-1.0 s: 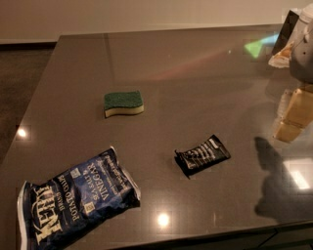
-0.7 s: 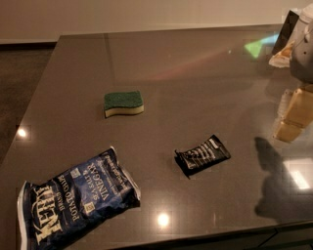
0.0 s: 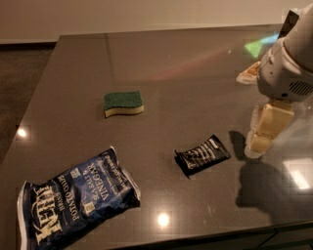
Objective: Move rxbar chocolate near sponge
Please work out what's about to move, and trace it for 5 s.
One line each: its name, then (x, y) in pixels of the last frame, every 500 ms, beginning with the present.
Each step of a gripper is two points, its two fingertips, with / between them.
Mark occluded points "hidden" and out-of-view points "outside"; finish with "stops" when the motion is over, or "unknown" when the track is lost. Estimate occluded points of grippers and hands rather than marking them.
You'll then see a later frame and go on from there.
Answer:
black chocolate rxbar: (202, 156) (202, 156) (202, 156) (202, 156) (202, 156) (201, 148) (200, 141) (195, 131) (182, 117) (168, 115) (162, 116)
robot gripper: (238, 80)/(251, 155) (214, 99)/(234, 172) (202, 114)/(223, 180) (195, 127)/(215, 182) (189, 140)/(208, 185) (189, 135)/(203, 170) (189, 130)/(199, 155) (185, 122)/(191, 140) (173, 110)/(176, 126) (159, 108)/(162, 123) (154, 108)/(156, 123)

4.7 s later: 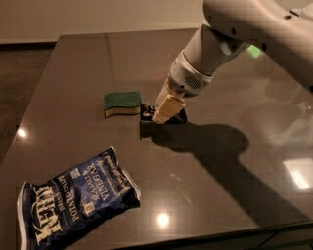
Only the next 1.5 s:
black chocolate rxbar: (163, 114) (162, 117) (160, 120) (159, 123)
robot gripper: (155, 107)/(157, 122) (153, 109)/(156, 124) (152, 111)/(154, 125) (151, 112)/(154, 126)

